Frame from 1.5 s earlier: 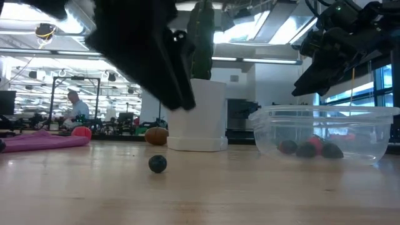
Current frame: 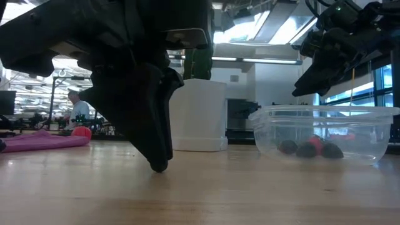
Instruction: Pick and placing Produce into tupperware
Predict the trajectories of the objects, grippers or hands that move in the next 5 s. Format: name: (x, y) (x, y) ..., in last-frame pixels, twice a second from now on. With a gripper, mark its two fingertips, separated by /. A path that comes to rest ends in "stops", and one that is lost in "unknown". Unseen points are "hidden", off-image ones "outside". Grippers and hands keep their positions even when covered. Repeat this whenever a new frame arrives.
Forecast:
small round blueberry: (158, 164) (158, 164) (158, 164) (158, 164) (158, 164) (158, 164) (158, 164) (157, 165) (157, 165) (192, 162) (208, 154)
robot's left gripper: (167, 159)/(163, 162) (169, 159)/(166, 161) (167, 159)/(160, 163) (166, 160)/(152, 167) (166, 160)/(154, 168) (172, 169)/(159, 179) (166, 171)/(155, 181) (160, 176)/(154, 181) (159, 176)/(156, 179) (200, 163)/(199, 165) (212, 157)/(213, 158)

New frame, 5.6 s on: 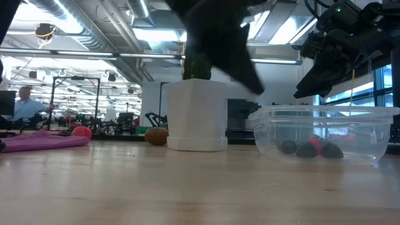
small round blueberry: (256, 87) (285, 83) (285, 105) (286, 122) (287, 152) stops
robot's left gripper: (261, 89)/(261, 90) (286, 86)/(287, 86) (285, 109)/(288, 110) (284, 110)/(288, 111) (265, 107)/(273, 110) (211, 67)/(216, 64) (123, 82)/(125, 72) (64, 110)/(74, 101) (13, 121)/(29, 115) outside/(11, 112) outside/(15, 108)
robot's right gripper: (299, 92)/(296, 100) (300, 94)/(297, 101) (303, 97)/(299, 104) (303, 97)/(299, 104) (303, 97)/(300, 105) stops

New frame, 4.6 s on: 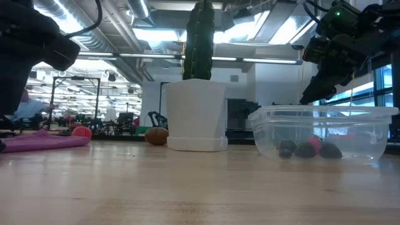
dark blackberry: (0, 146) (0, 146) (0, 146) (0, 146) (1, 146) (2, 146) (3, 146) (17, 135) (95, 91) (210, 44) (269, 57)
robot's left gripper: outside/(10, 111) outside/(13, 114) outside outside outside outside outside outside (92, 105)/(93, 101) (221, 28)/(224, 21) (279, 70)/(286, 66)

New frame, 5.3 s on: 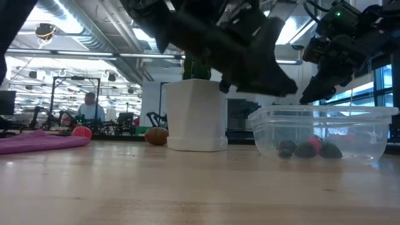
dark blackberry: (289, 88) (285, 108) (281, 127) (277, 147) stops
robot's left gripper: (287, 94)/(294, 91) (284, 103)/(295, 100) (239, 83)/(243, 81) (224, 60)/(225, 52) (179, 85)/(172, 71) (30, 100)/(20, 95) outside outside outside outside outside
robot's right gripper: (305, 100)/(301, 107) (307, 103)/(303, 110) (307, 103)/(303, 110) (307, 103)/(303, 110) (307, 103)/(303, 110) (301, 97)/(297, 104) (297, 93)/(294, 101) stops

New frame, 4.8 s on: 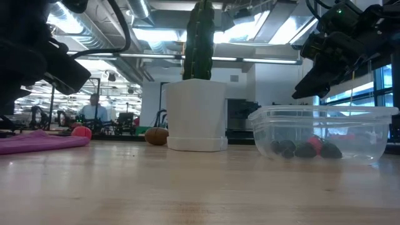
yellow baby corn: hidden hidden hidden hidden hidden hidden (206, 73) (285, 81) (296, 112) (292, 130) (292, 149)
robot's left gripper: outside outside outside outside outside (56, 143)/(56, 143) (244, 50)/(244, 50) (302, 57)/(303, 57) (303, 101)/(303, 101) (301, 111)/(303, 110) (298, 113)/(305, 111)

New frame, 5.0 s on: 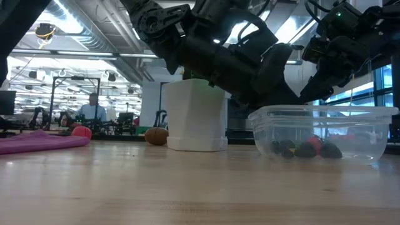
robot's left gripper: (298, 113)/(305, 111) (240, 99)/(245, 95) (101, 102)/(98, 100) (67, 99)/(43, 89) (66, 102)/(30, 83) (22, 93)/outside outside outside outside outside outside

